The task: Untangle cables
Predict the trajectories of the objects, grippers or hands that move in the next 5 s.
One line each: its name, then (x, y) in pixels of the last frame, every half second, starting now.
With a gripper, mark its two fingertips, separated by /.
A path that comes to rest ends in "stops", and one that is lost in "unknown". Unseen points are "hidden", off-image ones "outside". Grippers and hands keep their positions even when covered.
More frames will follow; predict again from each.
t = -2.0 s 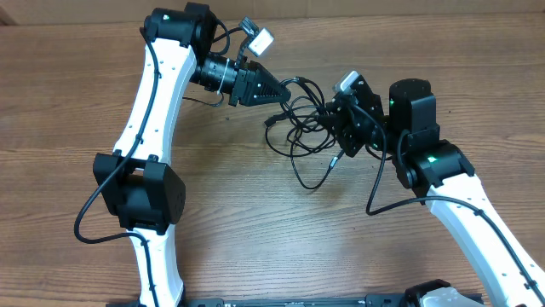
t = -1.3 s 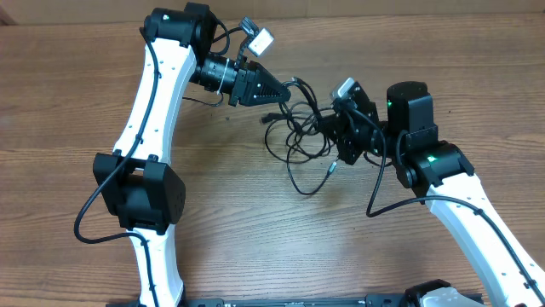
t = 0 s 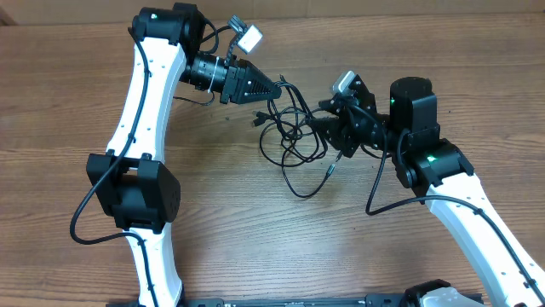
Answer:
robot's right gripper: (309, 120)/(318, 107) (309, 120)/(315, 110) (312, 118)/(312, 118) (314, 130)/(314, 130) (320, 140)/(320, 140) (328, 148)/(328, 148) (326, 159)/(326, 159) (328, 165)/(329, 163) (331, 171)/(338, 165) (322, 168)/(345, 149) (317, 163)/(346, 140)

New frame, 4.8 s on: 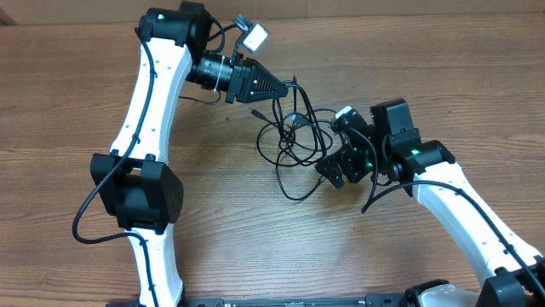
thick black cable: (300, 118) (300, 117) (293, 122) (286, 126) (288, 114) (291, 101) (293, 97) (298, 99) stops
robot's left gripper: (286, 89)/(286, 89) (287, 88)/(287, 88) (281, 96)/(281, 96) (278, 101)/(278, 101) (282, 91)/(282, 92) (280, 71)/(280, 71) (280, 69)/(280, 69) (289, 70)/(289, 70) stops
robot's right gripper: (319, 168)/(347, 144) (316, 158)/(345, 134) (315, 155)/(345, 135) (300, 139)/(326, 115) (304, 131)/(315, 120) (309, 128)/(316, 119) (307, 133)/(328, 112) (322, 122)/(332, 115) (331, 120)/(331, 120) (347, 127)/(350, 125) (331, 124)/(354, 112)

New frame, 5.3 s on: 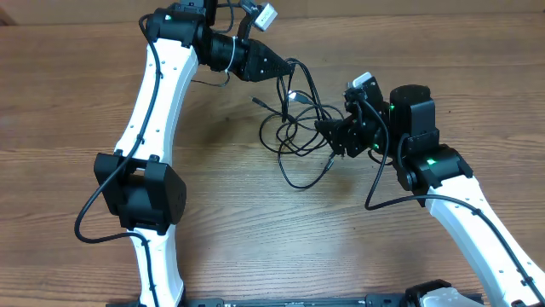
thick black cable: (300, 97) (303, 99) (313, 103) (312, 100) (303, 94) (279, 83) (249, 67) (231, 67) (217, 111) (213, 127) (213, 127)
thin black USB cable: (301, 135) (302, 135) (305, 134) (307, 132) (307, 130) (299, 126) (285, 119) (270, 113) (259, 130) (253, 135) (253, 135)
thin black USB cable: (301, 125) (302, 125) (307, 126) (308, 124) (306, 121) (295, 115) (278, 106) (261, 101) (249, 122) (244, 129) (244, 129)
robot's left gripper: (289, 68)/(289, 68) (295, 69)/(295, 69) (308, 73)/(308, 73) (310, 69)/(310, 69) (293, 61)/(293, 61) (267, 54)/(267, 54) (222, 29)/(222, 29) (201, 30)/(204, 30) (191, 54)/(218, 48) (173, 74)/(207, 67) (164, 77)/(200, 71)
robot's right gripper: (318, 124)/(343, 106) (316, 121)/(330, 107) (323, 117)/(327, 112) (330, 128)/(332, 126) (339, 139)/(347, 133) (333, 138)/(370, 119) (333, 133)/(370, 115) (329, 134)/(365, 115) (328, 134)/(364, 115) (326, 135)/(361, 116) (305, 144)/(331, 118)

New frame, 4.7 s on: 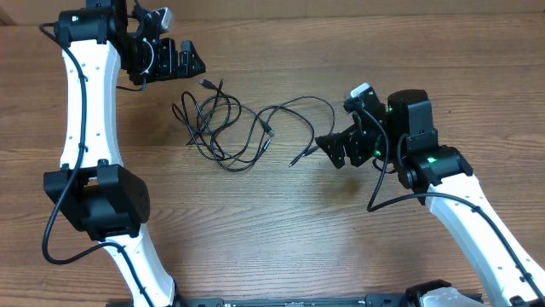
thick black cable: (213, 127) (213, 127) (213, 127) (213, 127) (213, 127) (213, 127) (213, 127) (224, 118) (242, 104) (261, 89) (273, 78)
thin black USB cable: (253, 135) (253, 135) (253, 135) (253, 135) (253, 135) (253, 135) (253, 135) (260, 134) (273, 132) (285, 130) (294, 131)
thin black USB cable: (244, 129) (244, 129) (244, 129) (244, 129) (244, 129) (244, 129) (244, 129) (253, 128) (267, 126) (281, 125) (291, 127)
robot's right gripper: (318, 141)/(350, 118) (287, 148)/(310, 119) (252, 147)/(271, 116) (248, 144)/(268, 119) (225, 162)/(243, 130) (219, 157)/(236, 129) (212, 155)/(227, 129) (220, 147)/(221, 145) (227, 145)/(227, 145) (278, 75)/(278, 75) (298, 54)/(298, 54)

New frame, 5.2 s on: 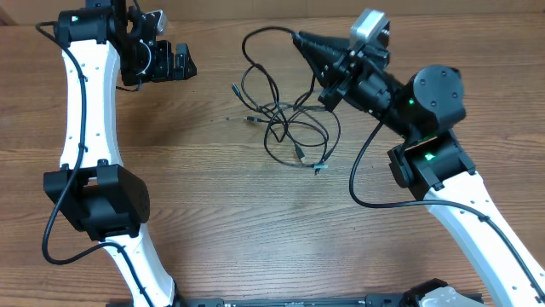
thick black cable: (277, 75) (284, 59) (290, 66) (303, 59) (314, 52) (323, 45) (330, 39) (336, 30) (387, 37) (403, 46) (380, 52)
thin black USB cable: (296, 133) (302, 133) (307, 147) (312, 143) (316, 139) (314, 136) (307, 137) (290, 113) (306, 126) (316, 134) (316, 135)
thin black USB cable: (293, 128) (300, 123) (304, 131) (311, 126) (317, 121) (313, 118) (299, 116) (275, 90) (323, 111) (355, 130) (356, 133)
robot's left gripper: (159, 77)/(196, 72) (158, 75)/(196, 69) (176, 76)/(208, 61) (263, 87)/(291, 75) (299, 90)/(327, 78) (284, 90)/(320, 78) (241, 89)/(282, 81) (197, 87)/(237, 73) (182, 87)/(222, 72) (211, 83)/(247, 75) (282, 81)/(311, 93)
robot's right gripper: (301, 38)/(301, 38) (307, 25)/(307, 25) (315, 25)/(315, 25) (334, 14)/(334, 14) (343, 9)/(343, 9) outside outside outside outside outside outside

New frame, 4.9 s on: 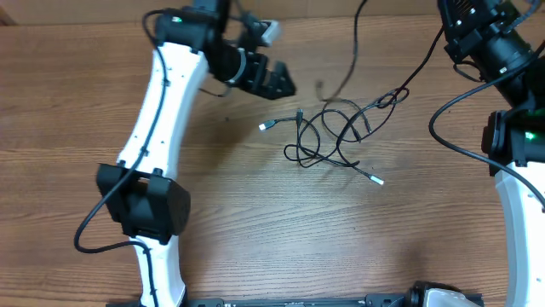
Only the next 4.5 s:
thick black cable: (381, 51) (378, 54) (377, 55) (377, 54) (376, 54) (375, 52) (369, 47) (356, 37) (354, 34) (369, 53)
thin black USB cable: (316, 135) (316, 136) (316, 136) (316, 136) (316, 136) (316, 136) (316, 137) (316, 138) (315, 141) (314, 149)
thin black USB cable: (356, 133) (356, 135) (356, 136) (356, 135) (355, 135) (354, 133) (344, 123) (323, 101) (300, 90) (319, 111)
robot's left gripper: (267, 83)/(297, 91) (312, 89)/(339, 109) (315, 90)/(342, 114) (333, 101)/(358, 130) (332, 104)/(352, 126) (334, 103)/(350, 122) (342, 112)/(342, 112) (315, 94)/(316, 94) (247, 71)/(247, 71) (222, 72)/(243, 73)

